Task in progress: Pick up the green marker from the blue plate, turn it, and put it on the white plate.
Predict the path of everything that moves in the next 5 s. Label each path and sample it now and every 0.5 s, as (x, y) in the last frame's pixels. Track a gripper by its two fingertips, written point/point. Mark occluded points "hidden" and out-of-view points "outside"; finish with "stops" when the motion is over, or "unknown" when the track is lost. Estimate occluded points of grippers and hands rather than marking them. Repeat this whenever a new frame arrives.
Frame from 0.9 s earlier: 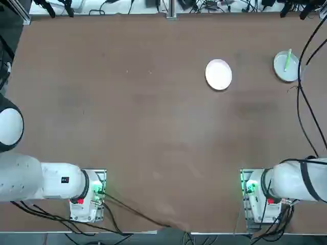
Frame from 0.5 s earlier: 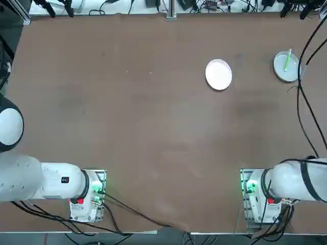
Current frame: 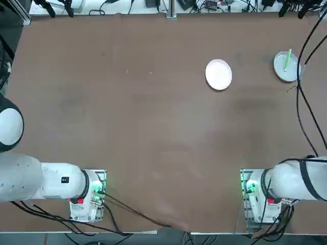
green marker: (288, 60) (288, 60) (288, 60) (288, 60) (288, 60) (288, 60) (287, 60) (289, 57) (292, 50) (269, 49) (245, 49)
right gripper: (281, 16)/(300, 18) (285, 19)/(303, 21) (286, 32)/(301, 35) (285, 42)/(299, 44) (284, 51)/(296, 54) (282, 58)/(294, 60) (283, 60)/(291, 62) (285, 56)/(291, 58) (289, 48)/(295, 50) (267, 48)/(271, 51) (245, 48)/(248, 51)

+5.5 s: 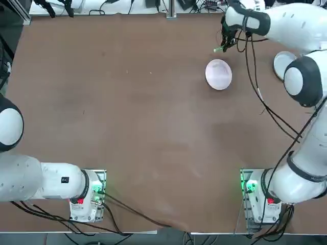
green marker: (221, 48) (219, 57) (218, 62) (218, 68) (218, 71) (217, 73) stops
right gripper: (223, 48)/(224, 52) (220, 57)/(221, 61) (220, 62)/(220, 66) (219, 68)/(219, 72) (219, 70)/(219, 75) (218, 70)/(219, 78) (224, 57)/(230, 66) (233, 40)/(245, 48) (259, 27)/(273, 32) (272, 13)/(288, 16) (277, 12)/(296, 14)

